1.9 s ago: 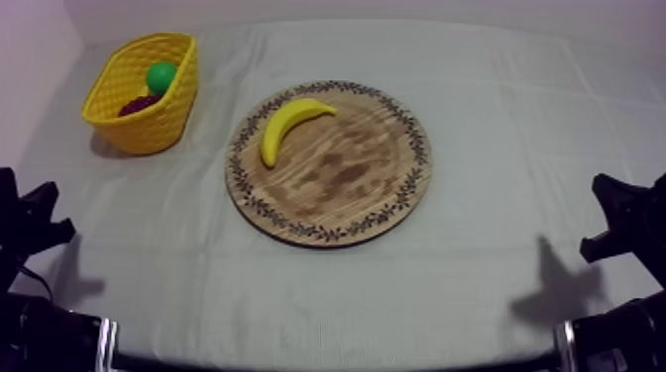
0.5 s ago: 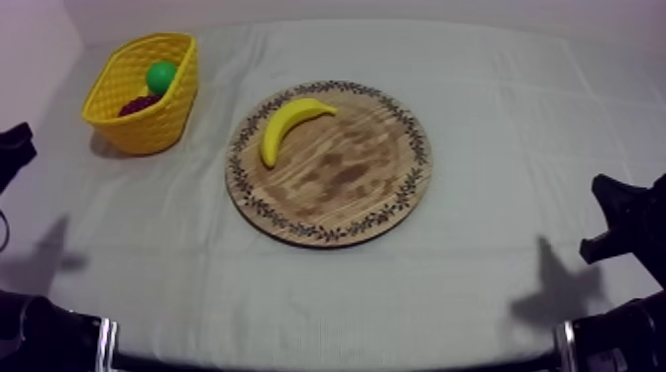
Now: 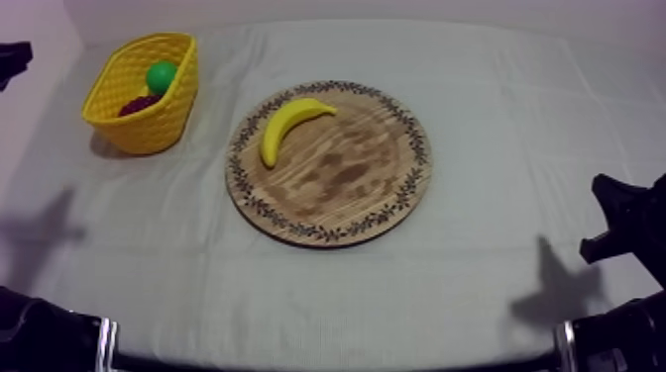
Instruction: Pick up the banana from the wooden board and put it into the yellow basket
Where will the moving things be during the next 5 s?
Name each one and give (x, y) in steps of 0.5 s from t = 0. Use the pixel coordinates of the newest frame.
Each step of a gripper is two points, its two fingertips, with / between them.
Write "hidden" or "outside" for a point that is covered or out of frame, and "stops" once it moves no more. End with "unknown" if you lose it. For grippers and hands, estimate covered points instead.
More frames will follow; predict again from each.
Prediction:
robot's left gripper: (23, 62)/(23, 62) (72, 14)/(72, 14) outside (206, 31)/(206, 31) (240, 69)/(240, 69) (235, 77)/(262, 96) (231, 92)/(271, 122) (247, 100)/(285, 128) (260, 113)/(294, 139) (258, 112)/(288, 133) (265, 117)/(288, 133)

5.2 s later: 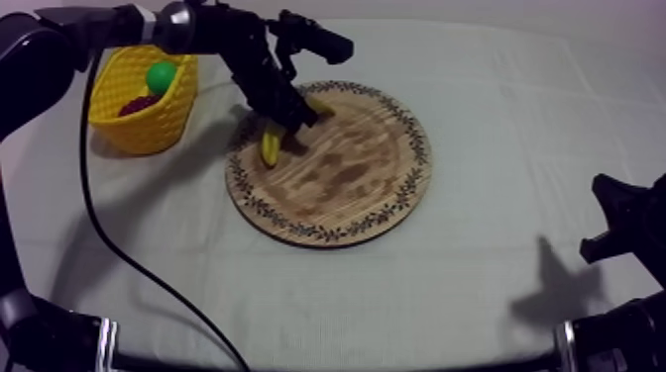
yellow banana: (289, 122) (297, 120) (254, 103) (197, 81) (141, 60) (144, 78) (157, 101) stops
robot's left gripper: (270, 119)/(287, 131) (277, 114)/(295, 127) (253, 96)/(274, 107) (160, 41)/(183, 43) (112, 59)/(134, 58) (115, 84)/(136, 83) (101, 77)/(143, 73) (106, 88)/(115, 87) (79, 143)/(79, 143) (64, 195)/(64, 195) (44, 194)/(44, 194)

